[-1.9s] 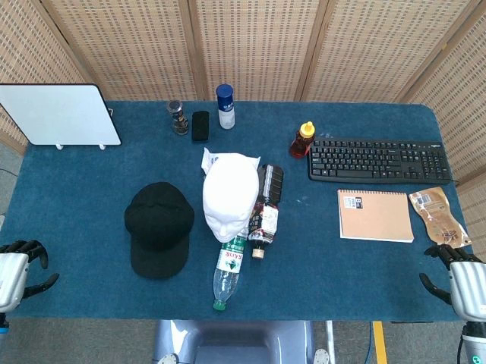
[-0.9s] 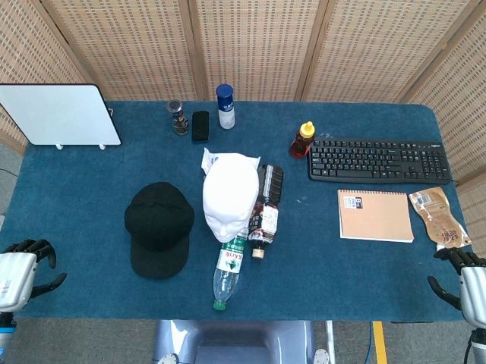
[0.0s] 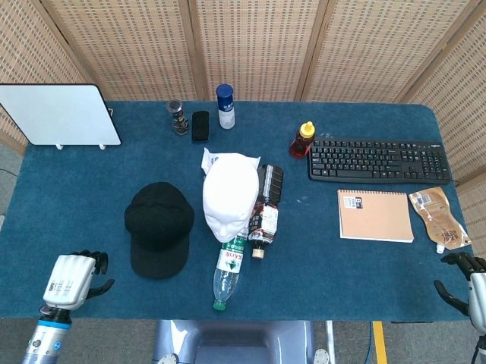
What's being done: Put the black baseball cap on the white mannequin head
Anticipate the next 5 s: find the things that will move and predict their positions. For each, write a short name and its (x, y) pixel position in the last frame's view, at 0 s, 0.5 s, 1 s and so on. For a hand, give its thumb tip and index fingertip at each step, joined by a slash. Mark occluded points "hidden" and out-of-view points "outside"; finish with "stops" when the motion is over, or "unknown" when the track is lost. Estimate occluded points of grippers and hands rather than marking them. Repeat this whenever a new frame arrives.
black baseball cap: (159, 229) (159, 229) (159, 229) (159, 229) (159, 224) (160, 205) (165, 180) (166, 176) (163, 172) (147, 158) (143, 140)
left robot hand: (113, 281)/(104, 274) (137, 284)/(131, 274) (153, 281)/(149, 271) (161, 278)/(156, 266) (162, 271)/(157, 257) (161, 248)/(155, 236) (158, 215)/(153, 202) (163, 206)/(159, 192) (158, 203)/(154, 188) (142, 193)/(134, 173) (134, 179)/(131, 156)
right robot hand: (435, 281)/(441, 260) (436, 283)/(442, 261) (439, 285)/(445, 263) (442, 285)/(448, 263) (446, 285)/(453, 263) (456, 287)/(465, 264) (469, 286)/(480, 264) (477, 286)/(484, 265) (475, 284)/(484, 264) stops

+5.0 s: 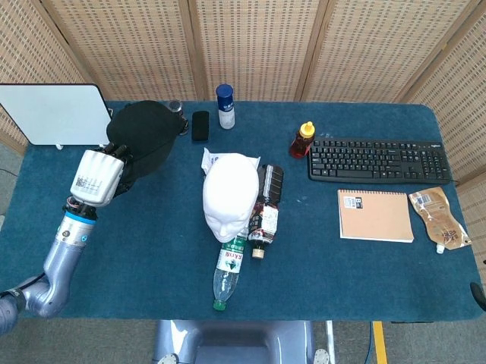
black baseball cap: (143, 140) (188, 132) (225, 138) (240, 163) (236, 187) (229, 195) (225, 195) (225, 199) (224, 202) stops
left robot hand: (134, 179)/(131, 156) (168, 173)/(169, 146) (199, 179)/(203, 150) (217, 201)/(220, 177) (217, 225)/(221, 204) (211, 235)/(213, 215) (203, 231)/(204, 210) (197, 234)/(200, 219) (186, 237)/(191, 217) (121, 243)/(131, 207) (49, 266)/(46, 242)
right robot hand: (472, 284)/(484, 262) (443, 291)/(450, 269) (423, 297)/(426, 273) (419, 299)/(422, 276) (421, 301)/(424, 278) (421, 302)/(425, 279) (423, 303)/(427, 280) (424, 302)/(429, 279) (421, 300)/(424, 277) (419, 293)/(423, 270) (422, 287)/(426, 265)

